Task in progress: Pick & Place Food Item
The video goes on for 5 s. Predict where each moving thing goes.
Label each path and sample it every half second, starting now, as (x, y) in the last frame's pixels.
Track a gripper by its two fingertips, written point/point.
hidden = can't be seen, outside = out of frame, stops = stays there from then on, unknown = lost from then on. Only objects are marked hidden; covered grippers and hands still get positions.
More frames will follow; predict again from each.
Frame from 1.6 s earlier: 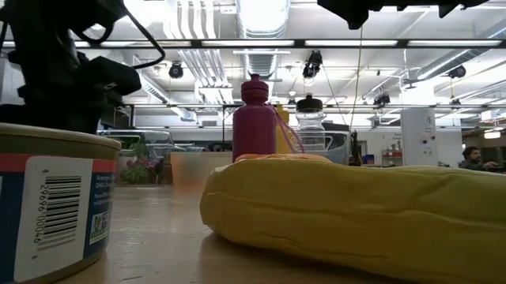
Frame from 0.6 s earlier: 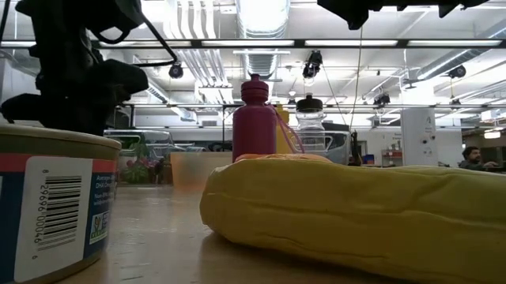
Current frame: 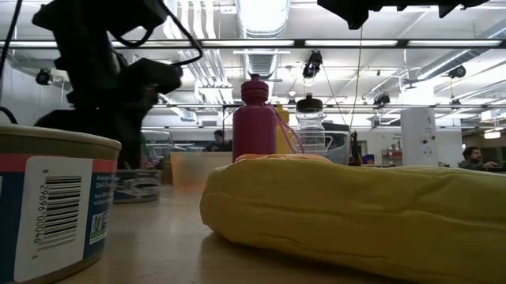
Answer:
blue tuna can: (122, 186) (137, 186) (153, 186) (162, 186) (162, 186) (161, 186) (158, 186) (155, 185) (154, 185) (154, 185) (155, 182)
robot's left gripper: (121, 178)/(134, 174) (169, 164)/(180, 159) (160, 138)/(171, 132) (150, 147)/(153, 146) (146, 159)/(146, 159) (148, 163)/(148, 163) (143, 172)/(143, 172) (138, 170)/(138, 170) (136, 165)/(136, 165) (134, 166)/(134, 166) (136, 171)/(136, 171)

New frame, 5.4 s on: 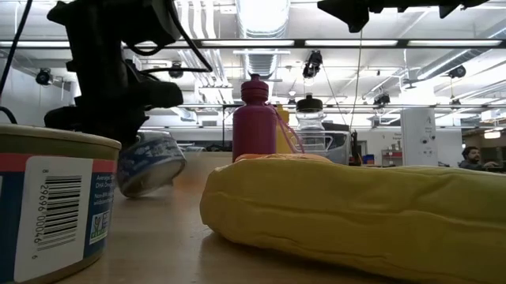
blue tuna can: (150, 164) (143, 163) (138, 163) (134, 163) (130, 164) (149, 163) (158, 163) (159, 163) (152, 163) stops
robot's left gripper: (126, 175)/(126, 175) (119, 181)/(119, 181) (118, 183)/(118, 183) (116, 199)/(116, 199) (115, 196)/(115, 196) (132, 126)/(132, 126) (140, 98)/(140, 98) (144, 101)/(143, 96) (154, 104)/(146, 98) (161, 109)/(150, 104) (155, 128)/(137, 125)

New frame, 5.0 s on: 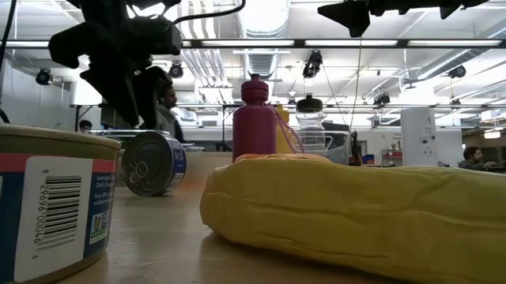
blue tuna can: (154, 163) (149, 163) (150, 163) (151, 160) (162, 138) (191, 85) (215, 107) (221, 133) (217, 151) (215, 161) (216, 164)
robot's left gripper: (155, 128)/(137, 125) (164, 129)/(142, 129) (160, 147)/(140, 148) (155, 151)/(145, 151) (165, 126)/(158, 124) (183, 81)/(189, 75) (206, 101)/(216, 97) (222, 123)/(234, 122) (209, 136)/(221, 137) (208, 148)/(220, 150) (209, 151)/(222, 153)

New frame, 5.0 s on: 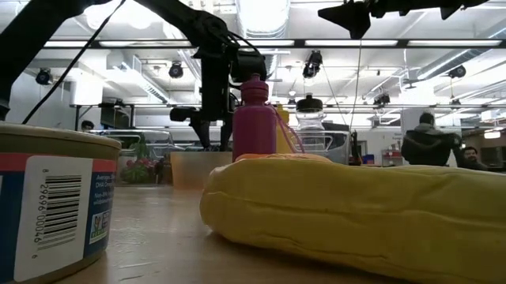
robot's left gripper: (209, 151)/(222, 153) (208, 157)/(224, 158) (207, 155)/(228, 156) (215, 131)/(236, 131) (213, 81)/(232, 75) (217, 24)/(233, 7) outside outside outside outside outside
robot's right gripper: outside/(318, 14) outside/(318, 14) outside/(318, 14) outside/(318, 14) outside/(318, 14) outside/(318, 14) outside/(318, 13) outside/(318, 14) (332, 2)/(323, 29) outside/(370, 3) outside

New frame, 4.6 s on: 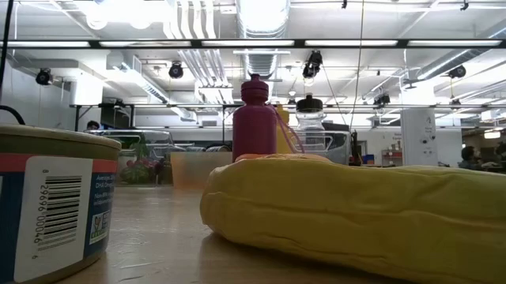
blue water bottle: hidden hidden hidden hidden hidden hidden hidden hidden hidden (418, 17) (362, 42)

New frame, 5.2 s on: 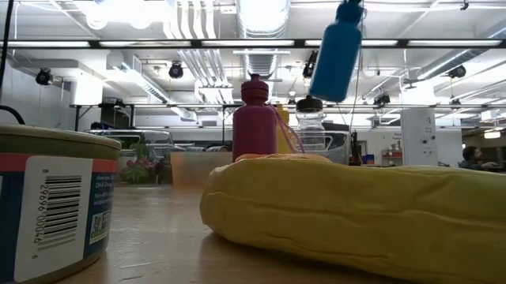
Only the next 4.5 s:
blue water bottle: (337, 54) (326, 108) (323, 122) (320, 133) (318, 143) stops
robot's left gripper: outside outside outside outside outside outside outside outside outside (244, 48)/(256, 37)
robot's right gripper: (353, 1)/(353, 4) (328, 58)/(328, 60) (320, 87)/(320, 89) (324, 96)/(324, 97) (324, 95)/(324, 98) (325, 79)/(325, 82) outside/(332, 5) outside outside outside

